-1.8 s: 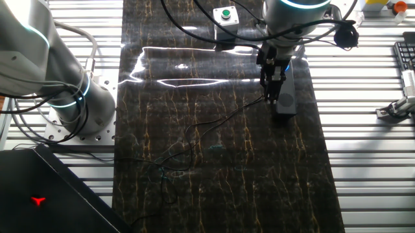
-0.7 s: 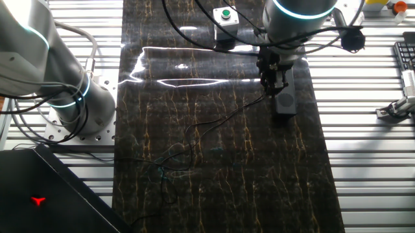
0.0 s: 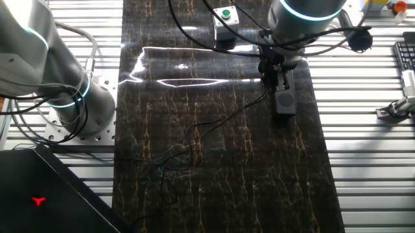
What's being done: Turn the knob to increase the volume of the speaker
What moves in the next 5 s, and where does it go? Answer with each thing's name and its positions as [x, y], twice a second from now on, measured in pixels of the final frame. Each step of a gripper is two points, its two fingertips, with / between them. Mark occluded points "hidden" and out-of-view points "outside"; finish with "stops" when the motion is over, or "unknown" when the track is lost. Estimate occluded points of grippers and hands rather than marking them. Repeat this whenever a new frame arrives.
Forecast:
gripper: [263, 85]/[264, 86] [267, 75]/[267, 75] [285, 69]/[285, 69] [291, 63]/[291, 63] [288, 64]/[288, 64] [287, 64]/[287, 64] [288, 64]/[288, 64] [287, 64]/[287, 64] [289, 61]/[289, 61] [285, 60]/[288, 66] [283, 61]/[285, 66]

